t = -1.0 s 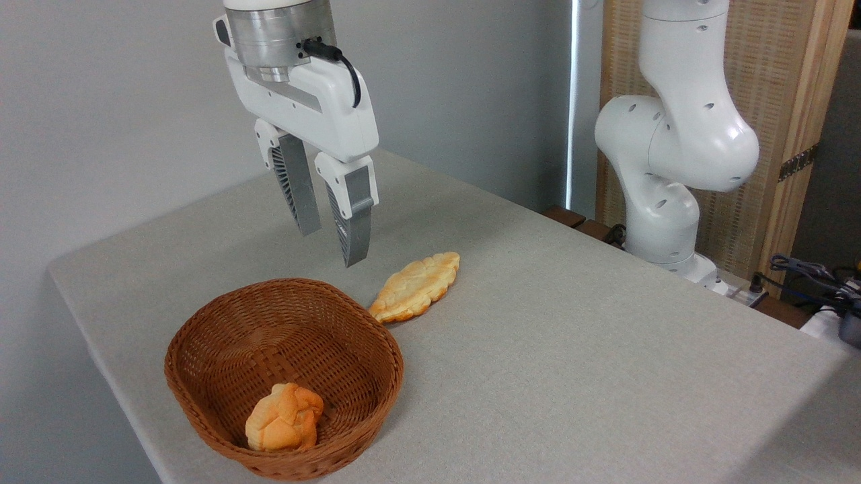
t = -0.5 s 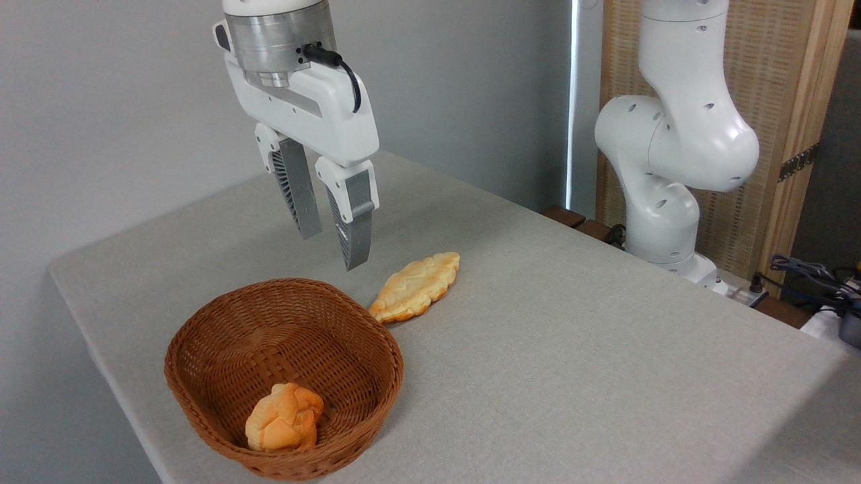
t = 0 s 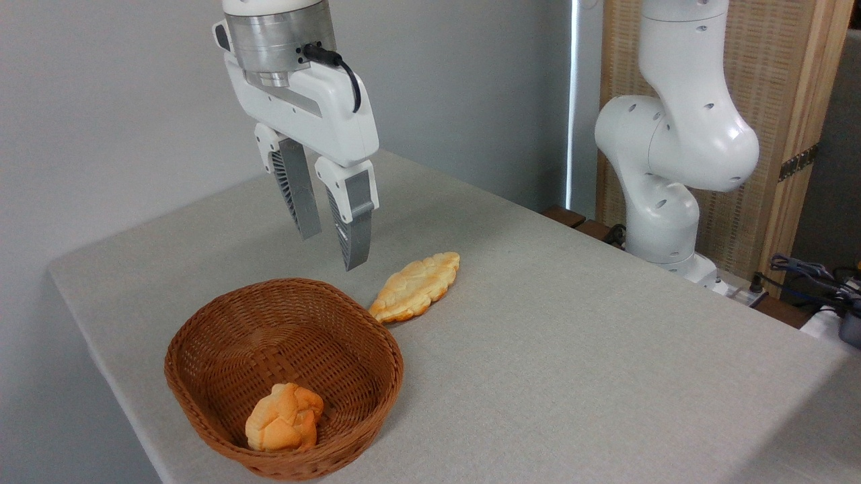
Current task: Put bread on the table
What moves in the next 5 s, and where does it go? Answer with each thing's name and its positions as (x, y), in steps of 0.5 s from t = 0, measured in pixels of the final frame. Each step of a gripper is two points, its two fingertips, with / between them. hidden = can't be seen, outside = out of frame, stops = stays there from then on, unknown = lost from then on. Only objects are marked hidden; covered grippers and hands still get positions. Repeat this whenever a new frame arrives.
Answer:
round orange bread roll: (284, 418) (284, 418) (284, 418) (284, 418) (284, 418) (284, 418) (283, 419) (282, 419) (279, 419) (271, 416) (270, 393)
robot gripper: (312, 235)/(358, 266) (273, 250)/(316, 285) (258, 300)/(299, 338) (254, 335)/(293, 375) (257, 361)/(294, 401) (261, 387)/(296, 428) (263, 392)/(296, 430) (265, 397)/(296, 432) (266, 399)/(289, 424) (260, 393)/(278, 413) (261, 367)/(276, 386)

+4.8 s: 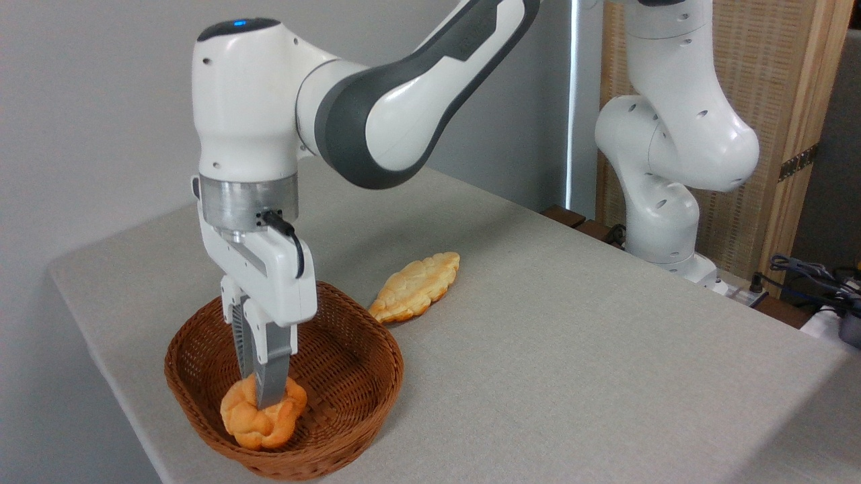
round orange bread roll: (264, 410) (281, 369) (344, 324) (435, 309) (453, 305) (471, 308) (485, 343) (500, 378) (511, 406) stops
robot gripper: (253, 384)/(270, 403) (272, 341)/(284, 360) (338, 297)/(344, 315) (429, 284)/(433, 300) (448, 281)/(450, 297) (452, 275)/(456, 292) (400, 261)/(417, 282) (348, 246)/(377, 271) (304, 235)/(343, 264) (289, 242)/(327, 273) (302, 239)/(343, 270)

